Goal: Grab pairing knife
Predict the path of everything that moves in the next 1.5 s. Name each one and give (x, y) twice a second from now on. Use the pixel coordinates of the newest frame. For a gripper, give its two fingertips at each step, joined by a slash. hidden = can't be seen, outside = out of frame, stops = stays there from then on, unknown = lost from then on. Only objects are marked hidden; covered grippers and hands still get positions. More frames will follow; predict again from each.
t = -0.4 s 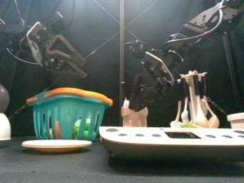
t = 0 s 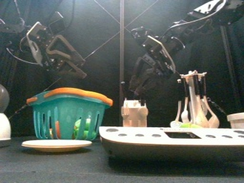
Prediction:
right gripper: (131, 90)/(136, 94) (140, 76)/(147, 79) (136, 86)/(145, 87) (136, 96)/(144, 98)

